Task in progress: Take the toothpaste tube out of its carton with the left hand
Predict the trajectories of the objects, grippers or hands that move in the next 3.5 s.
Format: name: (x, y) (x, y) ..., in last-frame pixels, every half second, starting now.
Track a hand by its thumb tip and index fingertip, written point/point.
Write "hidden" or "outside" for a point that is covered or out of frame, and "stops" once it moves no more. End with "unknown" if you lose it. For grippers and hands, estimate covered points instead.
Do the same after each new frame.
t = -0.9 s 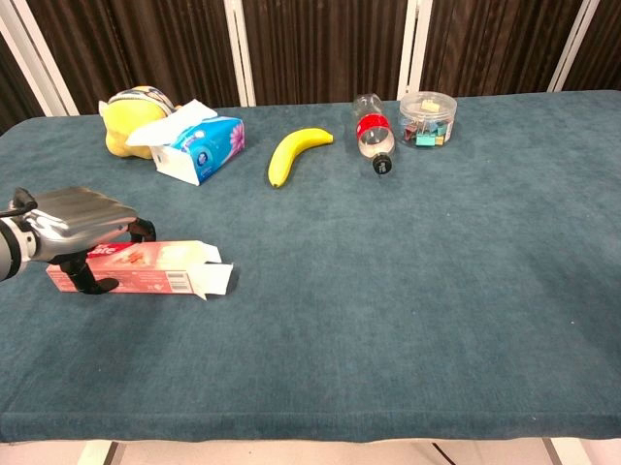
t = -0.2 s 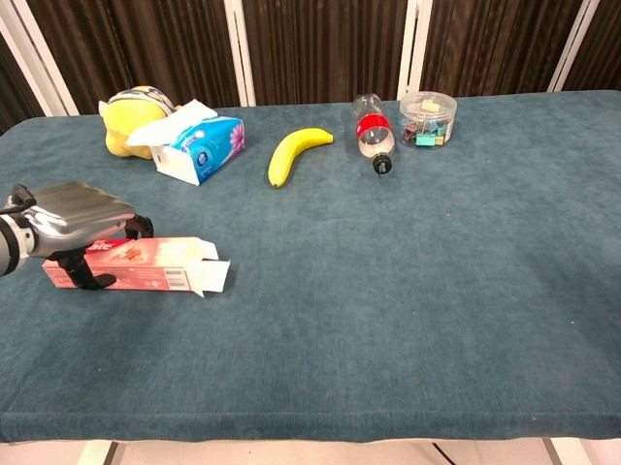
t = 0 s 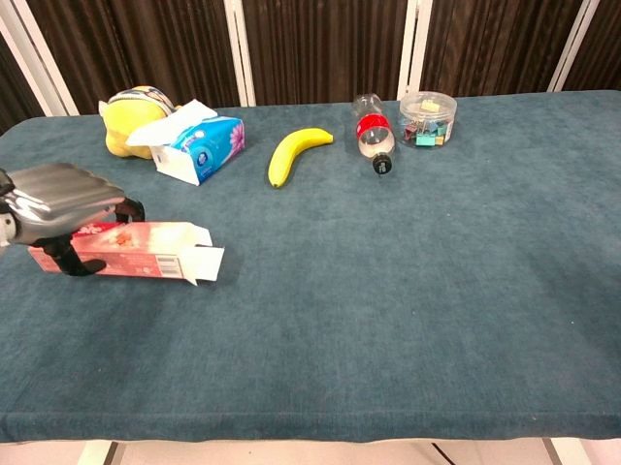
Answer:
pink toothpaste carton: (121, 250) (78, 204) (65, 212) (47, 183) (30, 120) (33, 200) (46, 279) (52, 300)
pink toothpaste tube: hidden hidden (81, 224) (126, 230) (132, 261) (131, 268) stops
left robot hand: (103, 264)/(138, 228) (37, 214)/(82, 182) (16, 217)/(70, 188) (2, 185)/(56, 156) (0, 122)/(20, 90) (0, 214)/(27, 176) (10, 298)/(50, 255) (3, 291)/(54, 228)

